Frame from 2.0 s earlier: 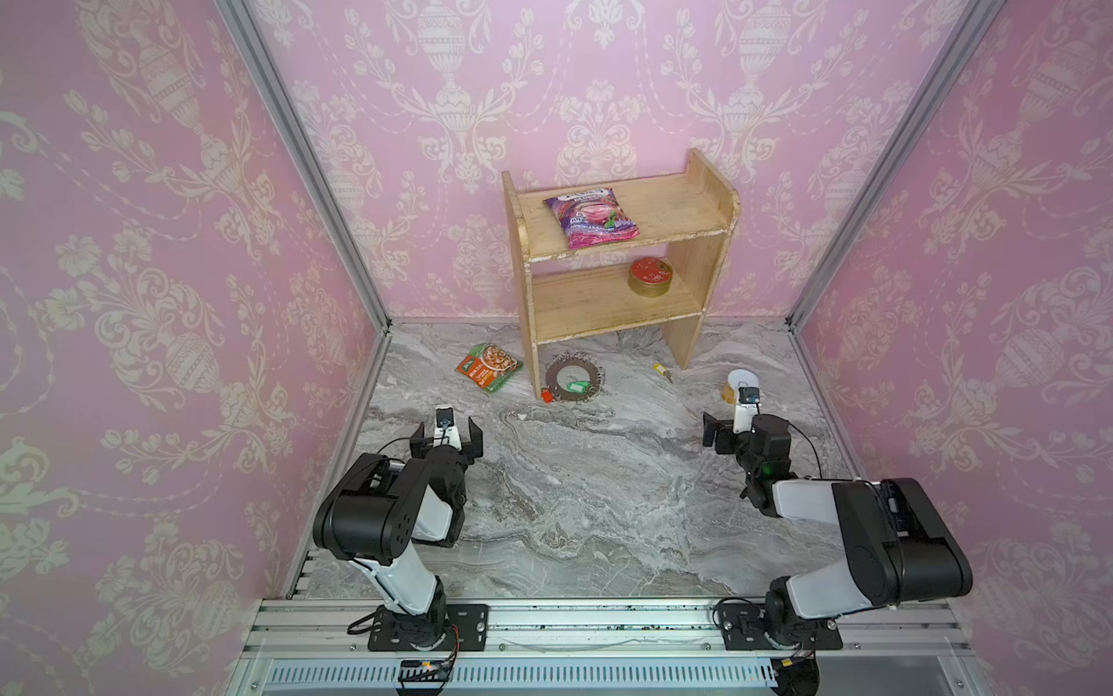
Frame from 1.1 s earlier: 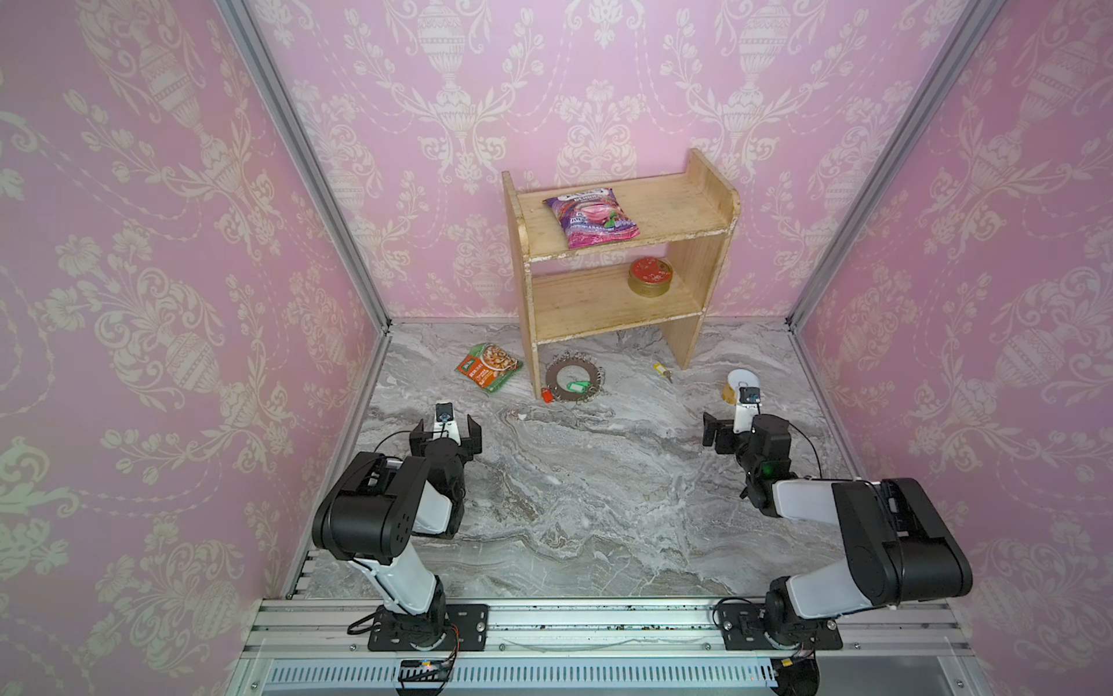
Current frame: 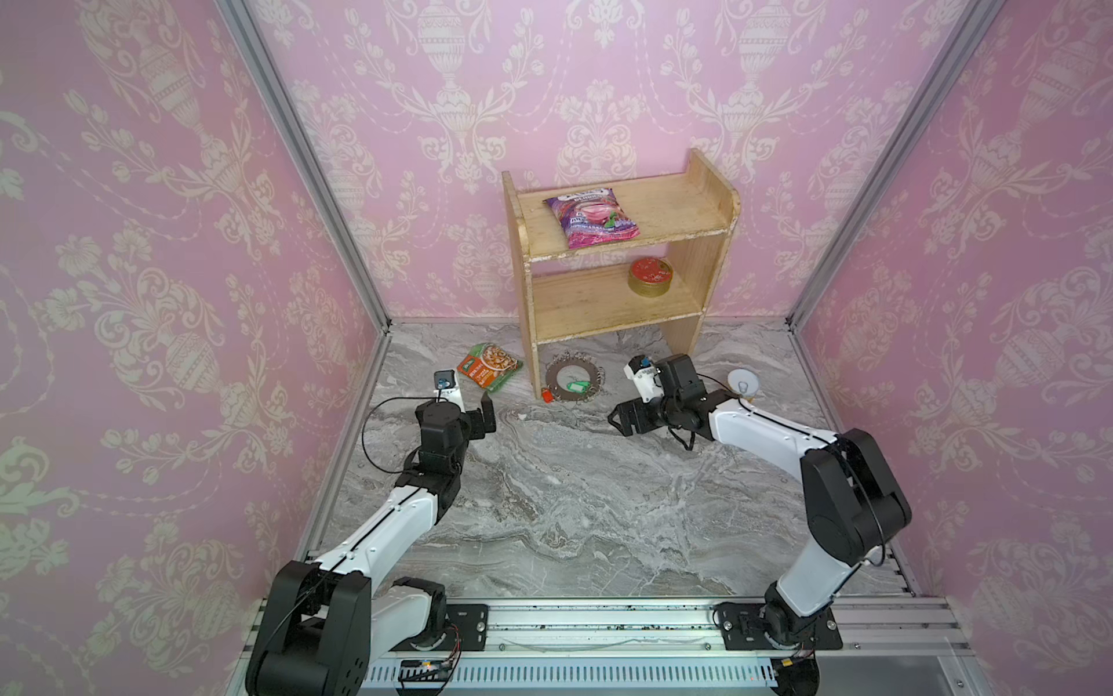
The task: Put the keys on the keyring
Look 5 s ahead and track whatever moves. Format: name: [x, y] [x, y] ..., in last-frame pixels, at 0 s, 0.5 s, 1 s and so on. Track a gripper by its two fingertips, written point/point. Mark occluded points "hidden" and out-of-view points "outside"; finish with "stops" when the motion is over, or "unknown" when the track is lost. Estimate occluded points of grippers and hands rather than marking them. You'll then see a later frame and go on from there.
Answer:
large metal keyring with tagged keys: [574, 378] [574, 378] [572, 378] [572, 378] [576, 382] [589, 395] [601, 411] [599, 414] [585, 462] [574, 496] [570, 493]
robot's left gripper: [440, 398]/[485, 395] [443, 408]/[487, 403] [445, 408]/[489, 404] [445, 408]/[489, 404] [446, 407]/[490, 403] [450, 412]/[493, 408] [460, 413]/[504, 411] [458, 418]/[503, 415] [459, 426]/[503, 423] [477, 440]/[521, 439] [506, 458]/[547, 462]
robot's right gripper: [610, 418]/[639, 408] [591, 389]/[615, 392] [564, 379]/[588, 379] [559, 380]/[585, 379] [561, 386]/[589, 385] [571, 425]/[600, 421] [564, 406]/[592, 400] [559, 420]/[585, 413] [546, 493]/[568, 476] [561, 498]/[588, 479] [588, 487]/[615, 478]

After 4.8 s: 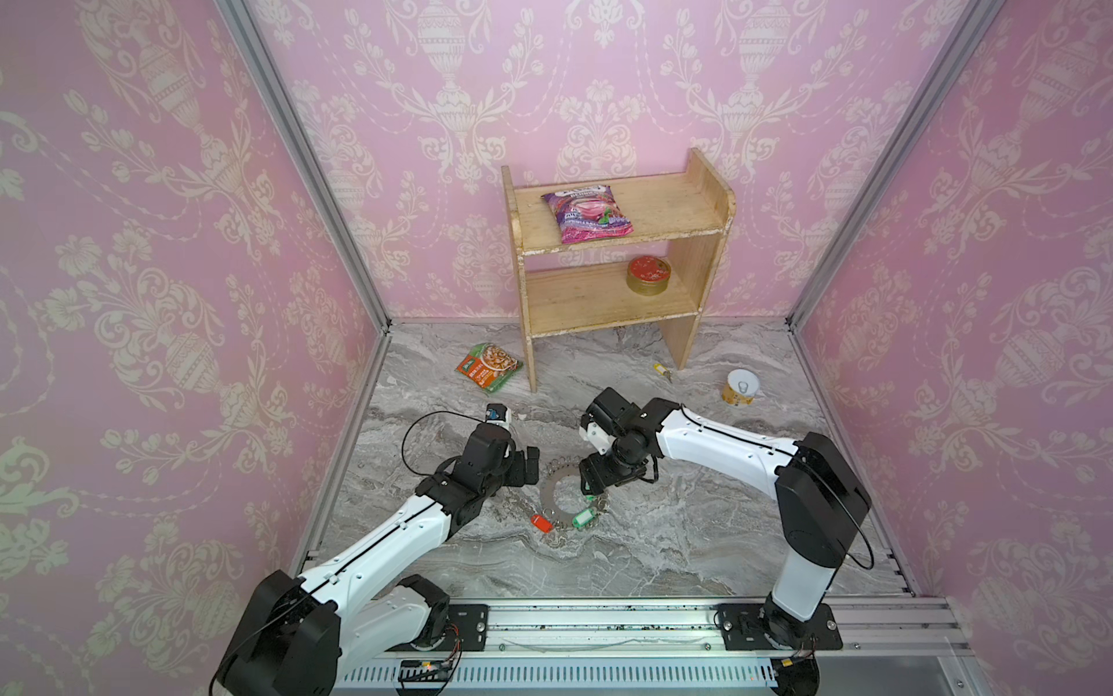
large metal keyring with tagged keys: [570, 492] [570, 494] [570, 494] [570, 494] [570, 494] [573, 493] [575, 493] [585, 482] [595, 470] [596, 478] [611, 464]
robot's left gripper: [496, 451]/[538, 453] [508, 457]/[550, 461] [509, 457]/[551, 461] [510, 456]/[552, 460] [511, 455]/[553, 460] [511, 454]/[553, 459] [510, 452]/[552, 457] [510, 449]/[552, 454] [518, 418]/[560, 429] [559, 410]/[588, 434] [590, 431]/[602, 447]
robot's right gripper: [583, 490]/[610, 480] [590, 482]/[613, 474] [605, 481]/[627, 472] [607, 480]/[628, 472] [593, 480]/[610, 472] [598, 484]/[607, 479] [604, 480]/[605, 479] [607, 470]/[607, 470] [605, 459]/[605, 459] [610, 447]/[610, 446] [617, 439]/[617, 439]

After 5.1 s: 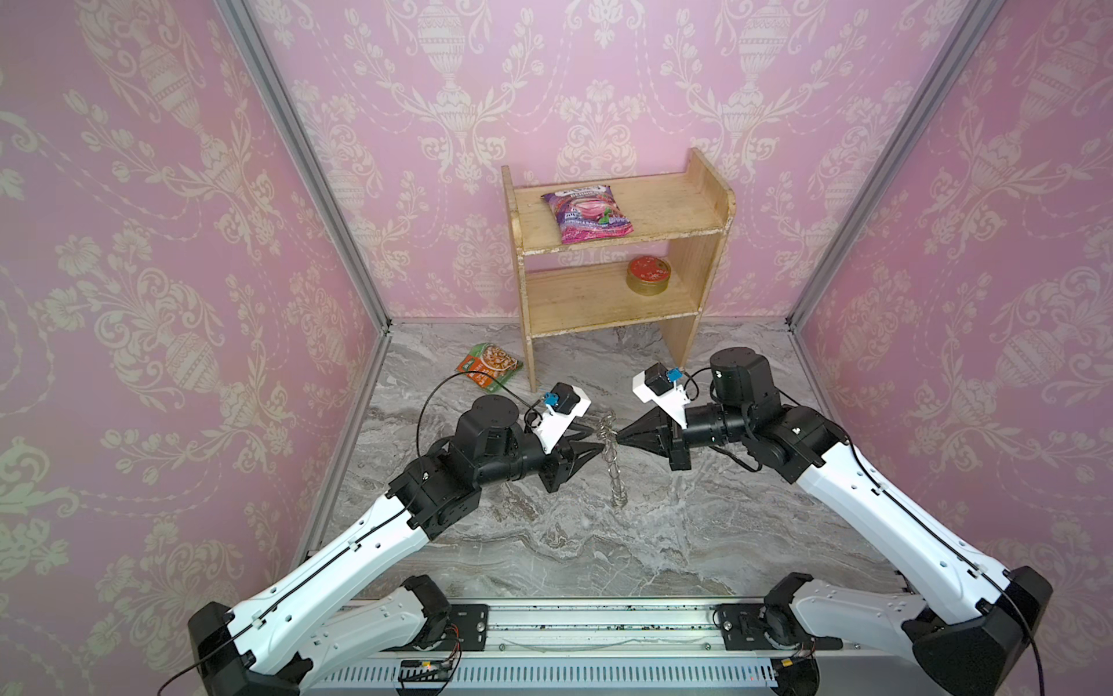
large metal keyring with tagged keys: [614, 461] [613, 463] [612, 466] [614, 474] [620, 465] [622, 479] [621, 483] [597, 482] [606, 479] stops
robot's left gripper: [592, 432]/[603, 448] [601, 437]/[608, 449] [611, 442]/[616, 451] [617, 448]/[618, 450] [618, 446]/[621, 452] [604, 449]/[611, 463] [615, 445]/[622, 459] [620, 442]/[624, 450] [620, 448]/[621, 448] stops
robot's right gripper: [617, 438]/[617, 438] [617, 440]/[617, 440] [618, 444]/[618, 444] [620, 445]/[620, 445] [621, 446]/[621, 446] [624, 447]/[624, 447] [625, 447]/[625, 447] [625, 449]/[625, 449] [625, 452]/[625, 450] [633, 459]/[632, 445] [621, 455]/[620, 445]

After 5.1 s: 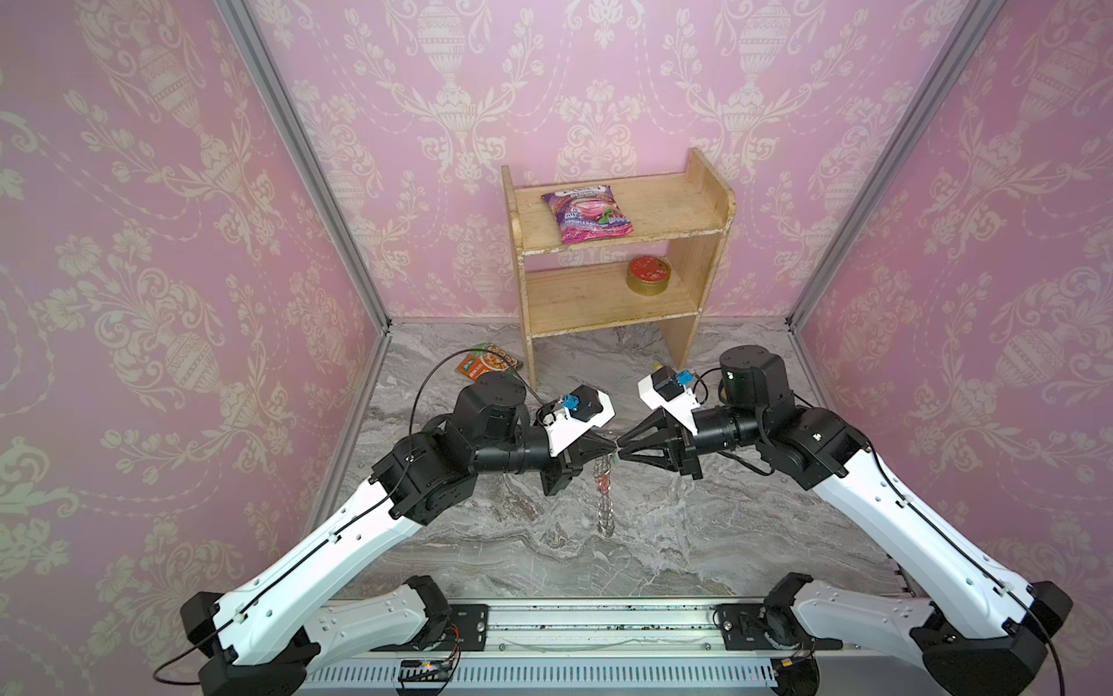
large metal keyring with tagged keys: [605, 487] [603, 484] [607, 484] [611, 481] [615, 477] [618, 472] [617, 465] stops
robot's left gripper: [613, 447]/[613, 448] [615, 441]/[615, 442] [615, 442]/[615, 442] [615, 440]/[616, 440] [615, 433]/[616, 438] [594, 410]/[606, 436] [612, 422]/[615, 430] [618, 425]/[621, 432] stops
robot's right gripper: [619, 454]/[619, 445] [613, 453]/[613, 447] [612, 452]/[611, 447] [613, 448]/[613, 448] [614, 444]/[614, 444] [620, 441]/[620, 441] [624, 432]/[624, 432] stops

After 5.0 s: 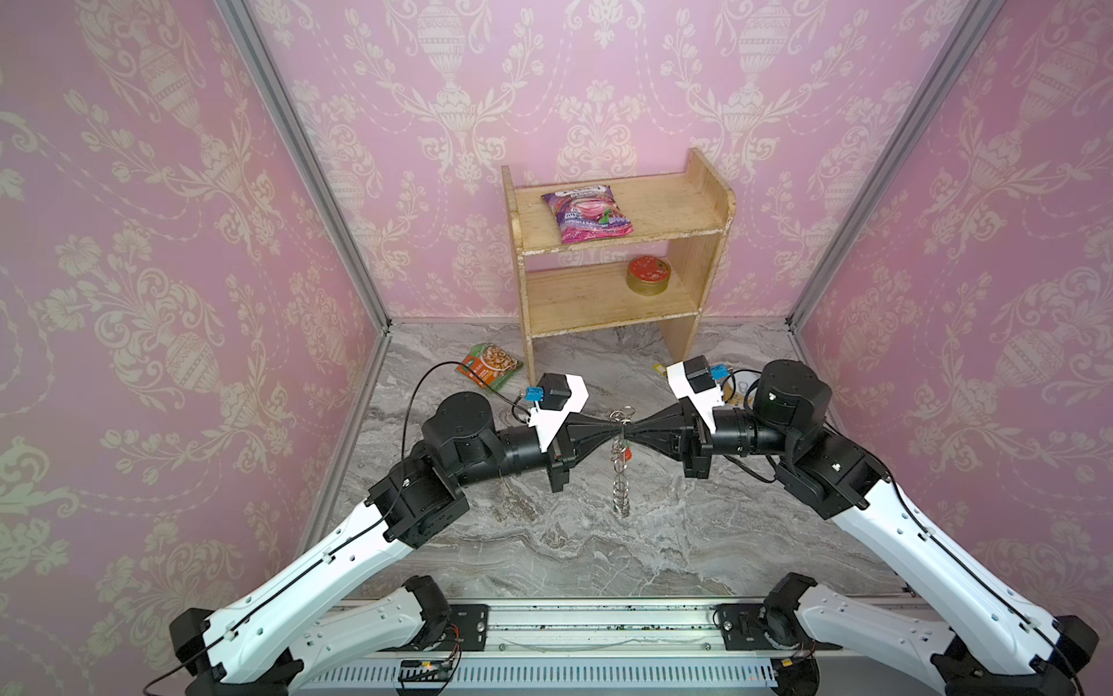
robot's right gripper: [625, 432]/[625, 432] [626, 432]/[626, 432] [626, 434]/[626, 434] [627, 436]/[627, 436] [631, 440]/[630, 436] [647, 448]/[647, 436] [635, 445]/[634, 437] [630, 445]/[630, 440] [629, 446]/[628, 442] [628, 445]/[628, 445] [636, 433]/[636, 433]

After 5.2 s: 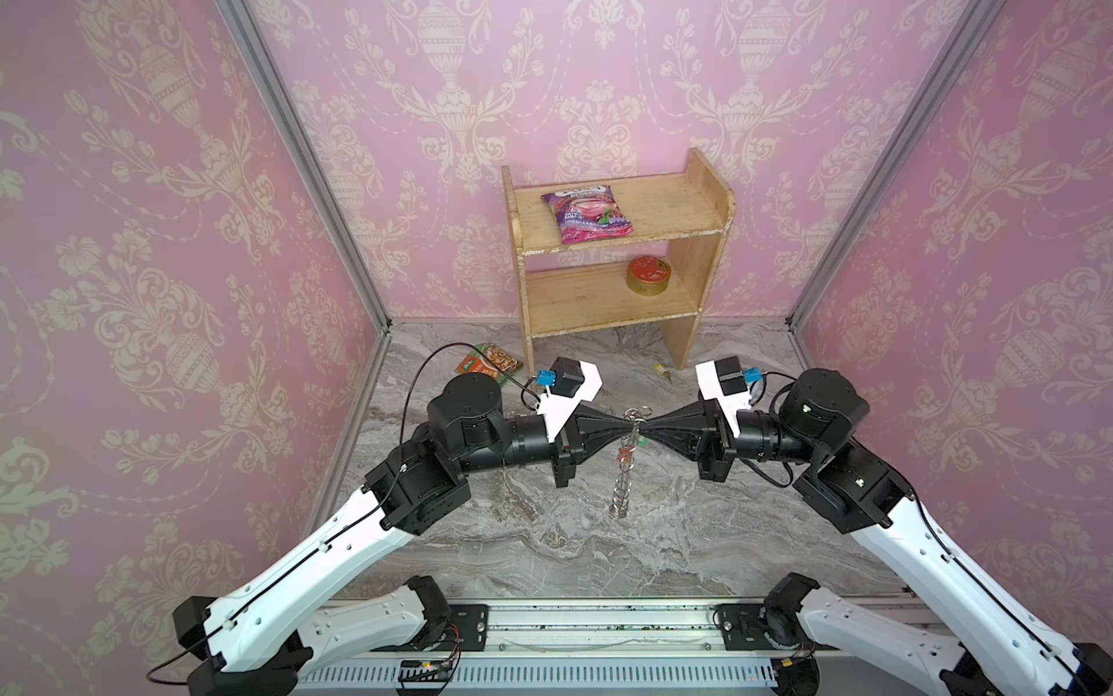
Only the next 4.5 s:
robot's right gripper: [640, 427]/[640, 427] [645, 420]/[645, 420] [643, 421]/[643, 421] [640, 421]/[640, 421] [643, 424]/[643, 423] [644, 427]/[644, 427] [643, 427]/[643, 427] [642, 425]/[642, 425] [641, 430]/[641, 425] [661, 447]/[660, 425]

